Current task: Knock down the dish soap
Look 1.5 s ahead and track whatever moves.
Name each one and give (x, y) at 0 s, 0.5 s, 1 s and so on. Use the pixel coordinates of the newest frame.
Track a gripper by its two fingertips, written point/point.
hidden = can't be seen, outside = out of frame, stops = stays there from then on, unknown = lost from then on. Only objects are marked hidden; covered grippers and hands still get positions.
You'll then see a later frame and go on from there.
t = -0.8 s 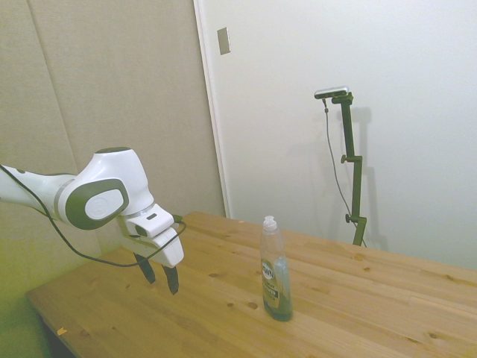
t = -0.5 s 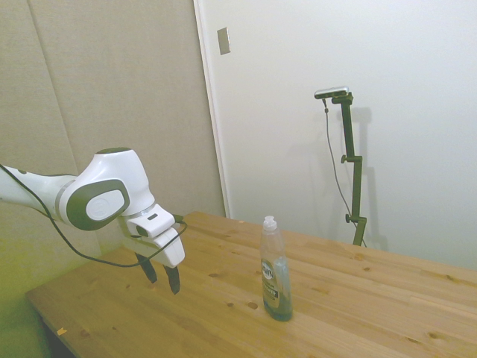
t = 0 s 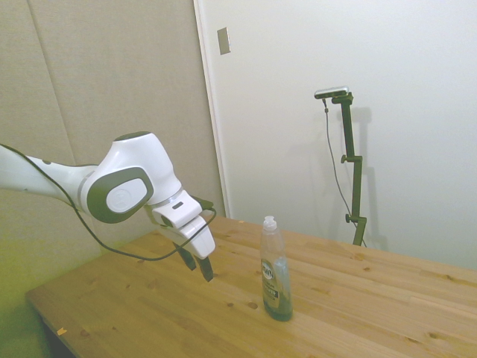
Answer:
clear dish soap bottle: (276, 274) (276, 274) (284, 275) (316, 282)
gripper: (215, 275)/(199, 264) (246, 276)/(238, 270) (265, 264)/(264, 264) (303, 255)/(303, 255)

